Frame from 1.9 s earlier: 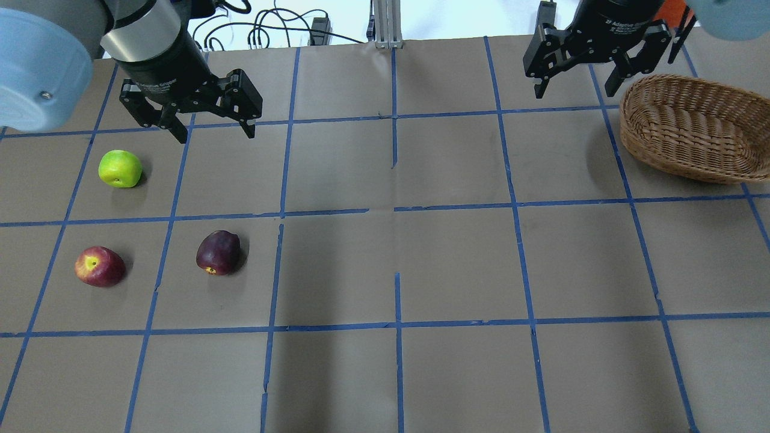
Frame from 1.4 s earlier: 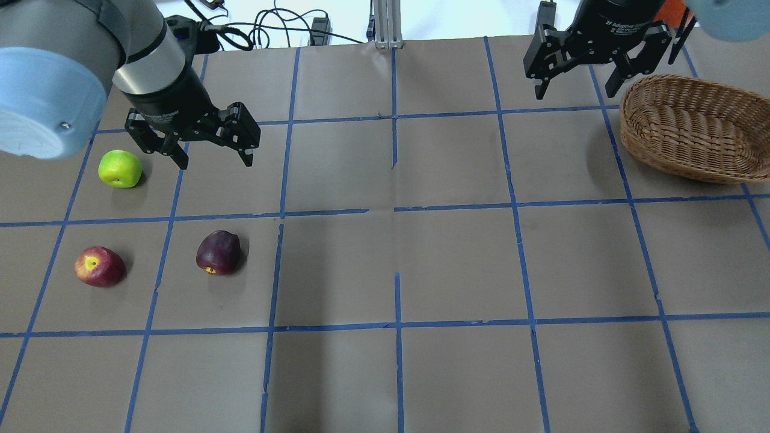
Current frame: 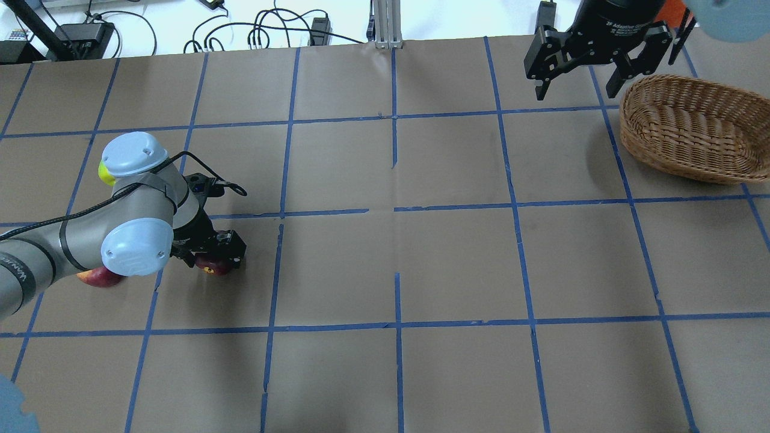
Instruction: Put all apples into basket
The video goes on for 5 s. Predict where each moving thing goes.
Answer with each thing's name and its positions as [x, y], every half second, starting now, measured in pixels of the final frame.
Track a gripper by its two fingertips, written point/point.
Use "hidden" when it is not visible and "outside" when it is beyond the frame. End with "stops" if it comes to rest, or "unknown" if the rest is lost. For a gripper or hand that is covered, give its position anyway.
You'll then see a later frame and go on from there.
dark purple apple: [219, 253] [280, 236] [341, 219] [389, 209] [398, 213] [398, 213] [398, 213] [398, 213] [404, 204] [413, 193] [456, 168]
robot's left gripper: [196, 263]/[237, 264] [210, 254]/[243, 254] [301, 217]/[334, 210] [375, 223]/[408, 215] [375, 212]/[416, 203] [311, 188]/[356, 177] [173, 180]/[220, 176] [77, 215]/[121, 221] [78, 248]/[118, 255] [88, 265]/[127, 272] [89, 254]/[121, 259]
robot's right gripper: [540, 96]/[605, 94] [541, 96]/[605, 94] [541, 96]/[605, 94] [541, 99]/[605, 96] [541, 103]/[605, 99] [518, 109]/[577, 109] [418, 160]/[467, 161] [375, 199]/[417, 199] [378, 220]/[418, 219] [397, 194]/[431, 196] [504, 138]/[541, 139]

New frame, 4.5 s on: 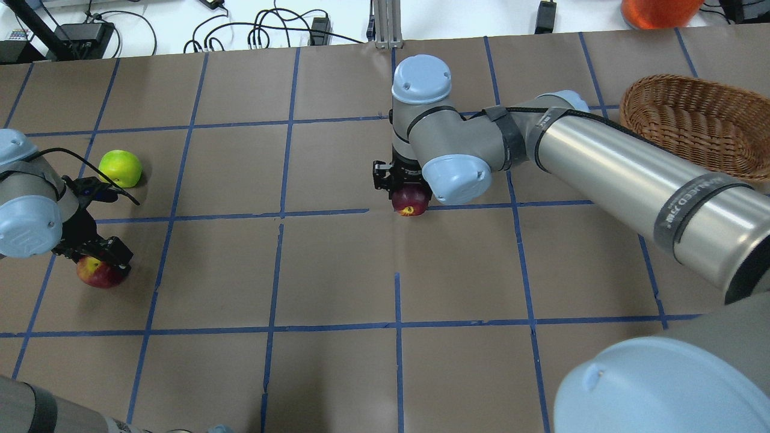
dark purple apple: [410, 195] [454, 169] [618, 123] [725, 112] [735, 121] [734, 120] [734, 120] hidden [734, 120] stops
red apple: [102, 267] [101, 266] [169, 219] [294, 193] [382, 209] [392, 206] [392, 206] [392, 206] [392, 206] [392, 204] [415, 170]
robot's left gripper: [88, 265]/[126, 271] [88, 257]/[120, 262] [153, 207]/[189, 207] [287, 195]/[321, 184] [367, 218]/[400, 207] [365, 202]/[406, 187] [286, 151]/[328, 133] [157, 136]/[200, 126] [104, 146]/[143, 149] [100, 167]/[136, 174] [104, 172]/[136, 177]
robot's right gripper: [394, 197]/[428, 198] [495, 141]/[532, 142] [647, 106]/[687, 100] [707, 117]/[743, 108] [718, 117]/[763, 107] [687, 91]/[734, 80] [572, 91]/[618, 82] [428, 144]/[472, 140] [374, 191]/[416, 189] [372, 214]/[412, 212] [386, 183]/[422, 182]

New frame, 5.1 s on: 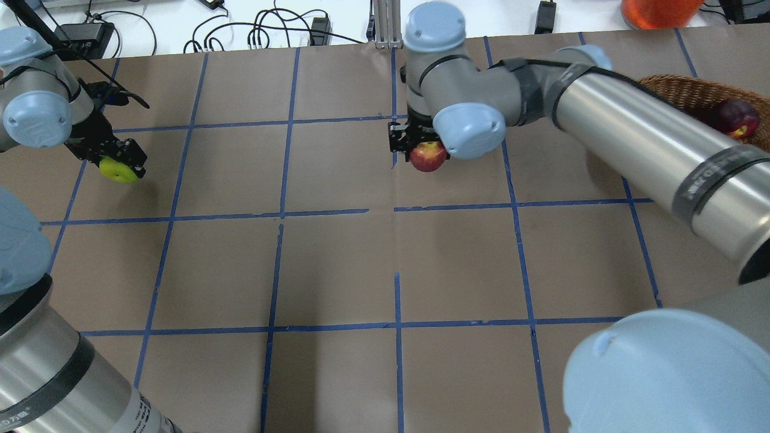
red apple: [428, 152] [616, 98] [705, 122] [715, 129] stops
green apple: [120, 165] [206, 163] [336, 177] [382, 193] [397, 201] [397, 201] [396, 201] [395, 202] [394, 202] [394, 197] [405, 174]
robot's left gripper: [111, 170]/[143, 174] [194, 171]/[229, 166] [319, 185]/[356, 176] [376, 210]/[414, 200] [372, 216]/[415, 205] [322, 213]/[375, 203] [214, 203]/[275, 194] [177, 175]/[240, 167] [170, 154]/[234, 144] [175, 128]/[238, 118] [180, 125]/[241, 116]
robot's right gripper: [411, 159]/[448, 157] [595, 104]/[632, 97] [690, 132]/[724, 122] [704, 137]/[744, 126] [669, 99]/[712, 90] [534, 109]/[578, 106] [420, 146]/[465, 147] [371, 178]/[414, 181] [373, 202]/[415, 203] [376, 203]/[415, 201] [429, 145]/[469, 144]

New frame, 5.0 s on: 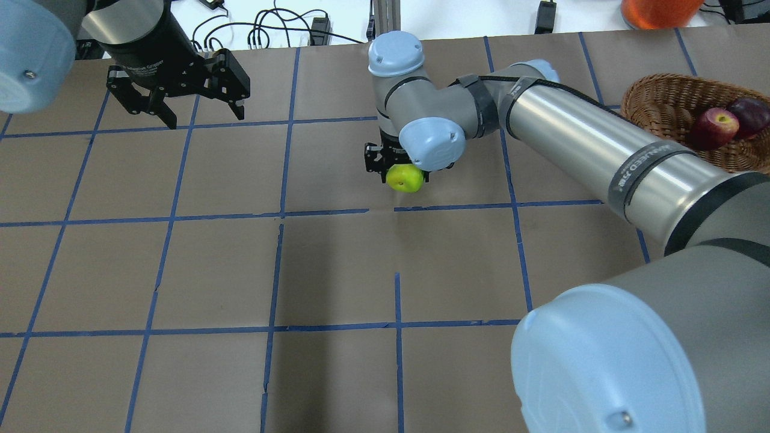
green apple: [405, 173] [628, 91] [693, 103] [684, 98] [677, 116] [670, 99] stops
robot's right gripper: [433, 143]/[473, 141] [616, 97]/[659, 87] [669, 116]/[707, 106] [659, 104]/[696, 93] [654, 100]/[695, 85] [624, 81]/[669, 67] [528, 97]/[583, 92] [516, 123]/[572, 118] [517, 113]/[572, 109] [517, 103]/[573, 98] [517, 104]/[573, 100]

